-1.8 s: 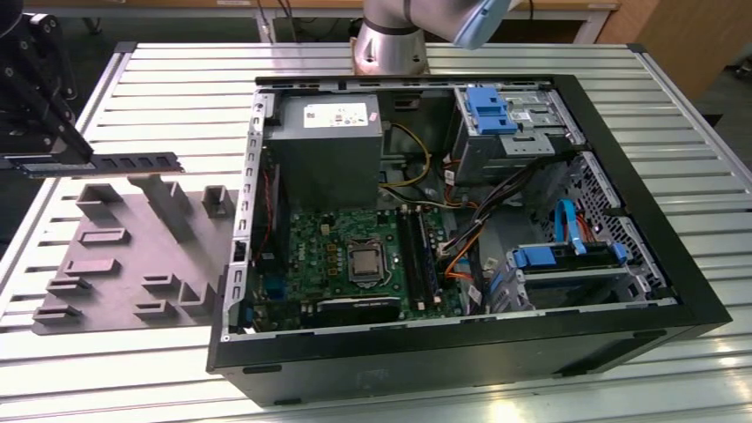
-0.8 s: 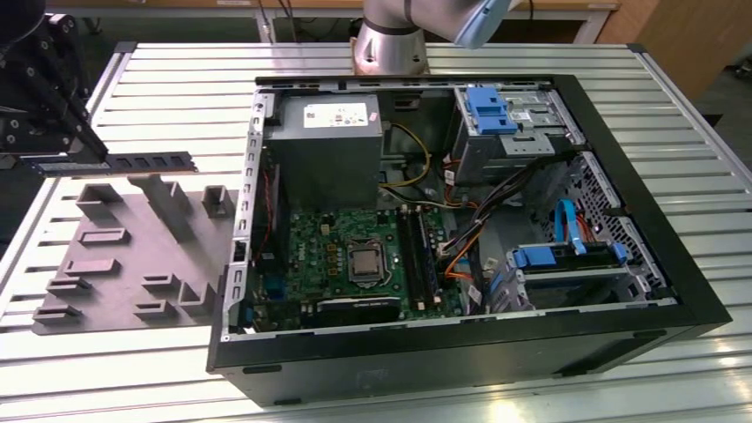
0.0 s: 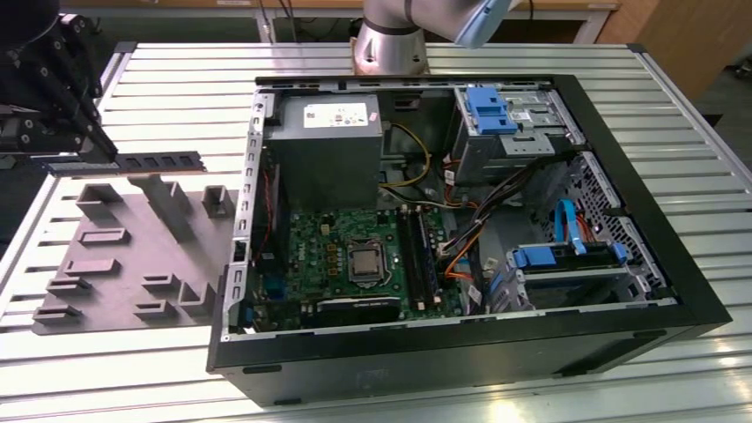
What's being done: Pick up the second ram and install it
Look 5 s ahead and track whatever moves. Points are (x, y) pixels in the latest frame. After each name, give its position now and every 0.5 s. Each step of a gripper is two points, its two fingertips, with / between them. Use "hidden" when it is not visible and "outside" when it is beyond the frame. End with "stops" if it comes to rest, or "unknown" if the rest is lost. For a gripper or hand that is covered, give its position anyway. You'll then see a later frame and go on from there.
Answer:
blue RAM stick: (121, 163) (125, 163) (130, 163) (135, 163) (140, 163) (143, 163) (148, 162) (152, 162) (156, 162) (161, 162) (166, 162)
gripper: (108, 161)/(108, 163) (114, 161)/(113, 162) (119, 161)/(119, 162) (124, 161)/(123, 162) (128, 161)/(127, 162) (131, 160)/(131, 162) (136, 160)/(135, 161) (140, 160)/(140, 161) (145, 160)/(144, 161) (149, 160)/(149, 161) (154, 159)/(153, 161)

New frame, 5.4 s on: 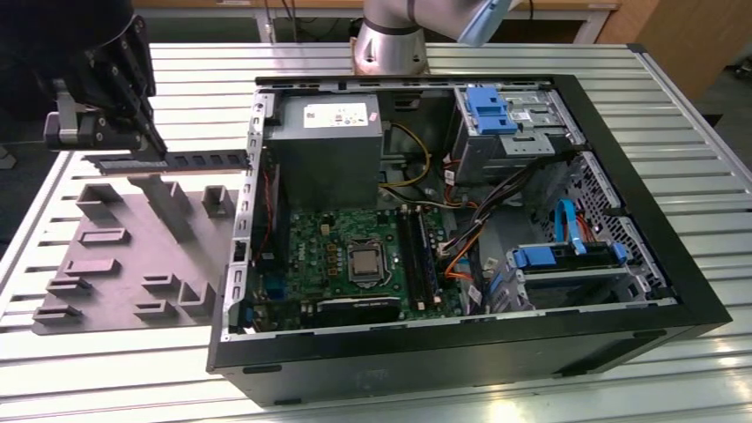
blue RAM stick: (169, 162) (175, 162) (180, 161) (186, 161) (191, 161) (195, 161) (201, 161) (206, 161) (210, 160) stops
gripper: (158, 159)/(158, 161) (163, 159)/(163, 160) (168, 159)/(167, 160) (173, 159)/(173, 160) (178, 158)/(178, 160) (183, 158)/(183, 160) (189, 158)/(188, 159) (194, 158)/(194, 159) (198, 158)/(198, 159) stops

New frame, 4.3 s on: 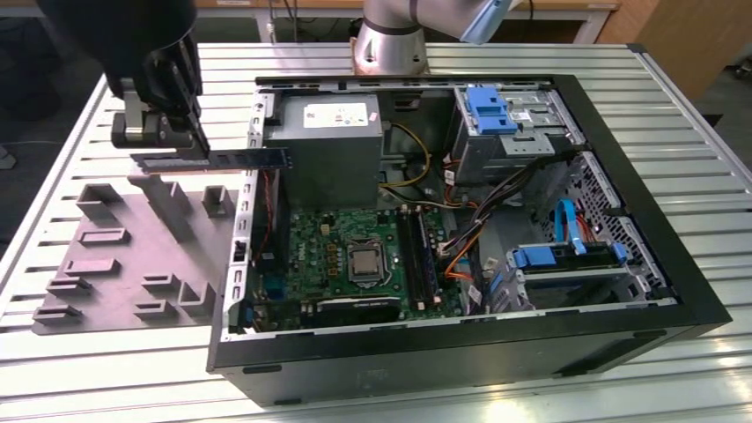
blue RAM stick: (213, 160) (215, 160) (217, 160) (219, 160) (222, 160) (226, 160) (231, 160) (237, 159) (246, 159) (257, 159) (265, 158)
gripper: (200, 158)/(200, 159) (202, 157)/(202, 159) (205, 157)/(205, 159) (207, 157)/(207, 159) (210, 157)/(210, 158) (214, 157)/(213, 158) (219, 157)/(218, 158) (226, 156)/(226, 158) (236, 156)/(235, 157) (245, 156)/(245, 157) (253, 155)/(253, 157)

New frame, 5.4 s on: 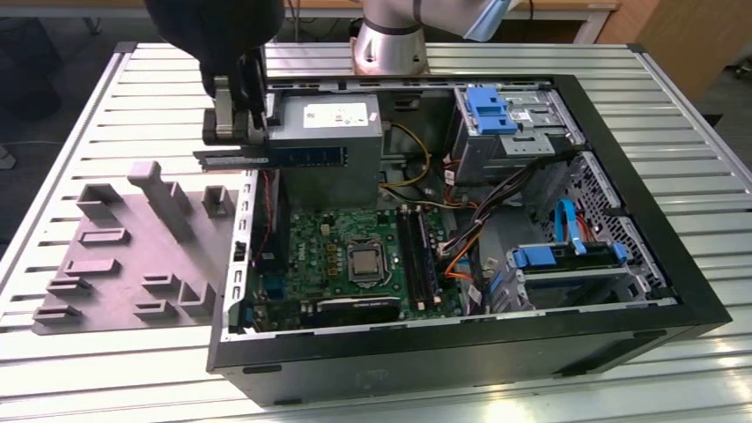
blue RAM stick: (271, 157) (277, 157) (282, 157) (287, 157) (293, 157) (298, 157) (304, 157) (309, 157) (315, 156) (321, 156) (328, 156)
gripper: (259, 155)/(259, 156) (265, 155)/(265, 156) (270, 155)/(270, 156) (276, 154)/(276, 156) (282, 154)/(282, 155) (288, 154)/(288, 155) (294, 154)/(294, 155) (300, 153)/(300, 155) (305, 153)/(305, 154) (310, 153)/(310, 154) (315, 153)/(315, 154)

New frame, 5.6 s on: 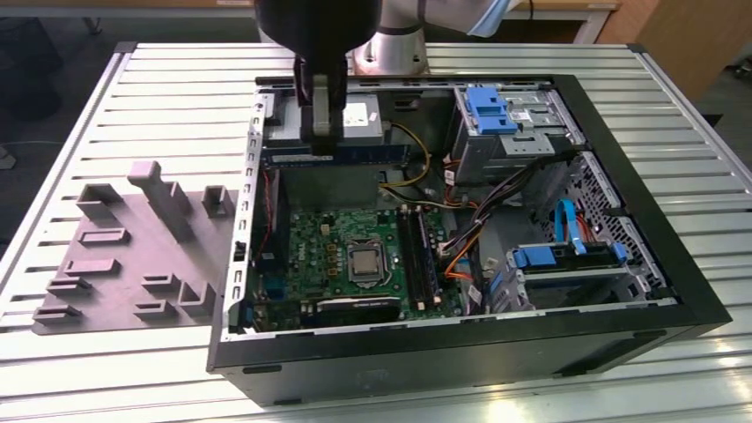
blue RAM stick: (336, 155) (343, 155) (351, 155) (357, 155) (362, 155) (365, 155) (367, 156) (371, 159) (373, 162) stops
gripper: (324, 152)/(324, 154) (332, 152)/(332, 153) (339, 152)/(339, 153) (347, 152)/(347, 153) (353, 151)/(353, 152) (353, 151)/(353, 152) (355, 152)/(355, 153) (361, 154)/(361, 155) (363, 157)/(363, 159) stops

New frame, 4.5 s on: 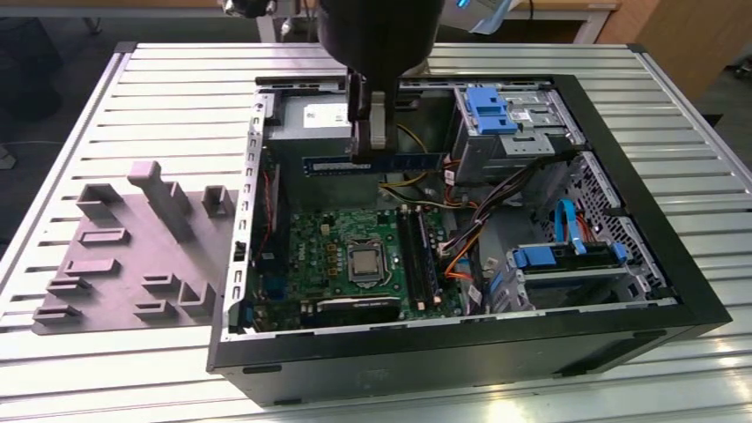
blue RAM stick: (374, 165) (374, 167) (374, 169) (374, 171) (374, 172) (374, 173) (374, 175) (374, 177) (373, 179) stops
gripper: (363, 160)/(363, 162) (363, 163)/(363, 164) (363, 165)/(363, 167) (363, 167)/(363, 168) (363, 168)/(363, 169) (363, 169)/(363, 170) (363, 170)/(363, 171) (363, 172)/(363, 174) (363, 175)/(363, 176) stops

